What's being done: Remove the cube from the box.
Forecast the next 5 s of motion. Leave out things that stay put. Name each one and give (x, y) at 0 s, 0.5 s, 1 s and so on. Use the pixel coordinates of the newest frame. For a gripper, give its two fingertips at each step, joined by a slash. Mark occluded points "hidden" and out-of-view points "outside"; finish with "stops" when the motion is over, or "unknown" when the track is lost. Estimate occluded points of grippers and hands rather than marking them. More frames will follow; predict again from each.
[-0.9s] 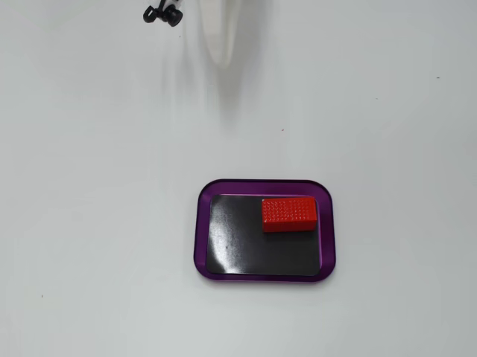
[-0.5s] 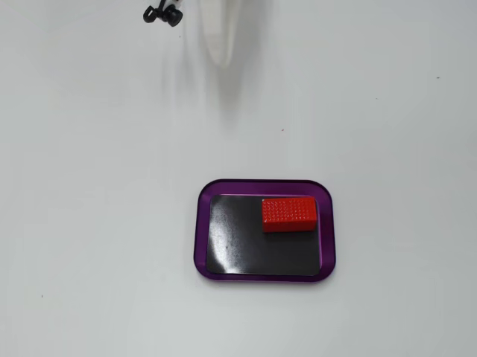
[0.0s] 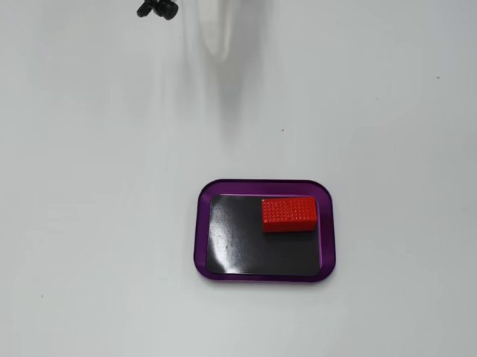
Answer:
red block: (289, 214) (289, 214) (289, 214) (289, 214) (289, 214) (293, 209) (294, 185) (286, 136) (281, 113) (280, 127) (279, 140)
white robot gripper: (213, 54)/(222, 61) outside (274, 199)/(270, 153) (278, 219)/(274, 168) (283, 244)/(280, 192) (292, 235)/(289, 199) (295, 206)/(292, 183) (288, 156)/(285, 137) (284, 119)/(281, 105) (287, 102)/(284, 94) (290, 86)/(287, 83)

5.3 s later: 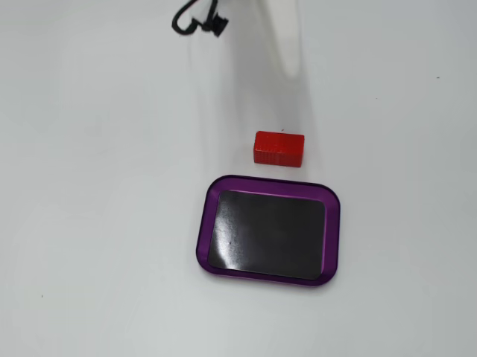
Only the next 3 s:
white robot gripper: (291, 77)/(288, 76) (210, 53)/(224, 66) (164, 43)/(185, 60) (170, 53)/(186, 62) (174, 61)/(187, 64) stops

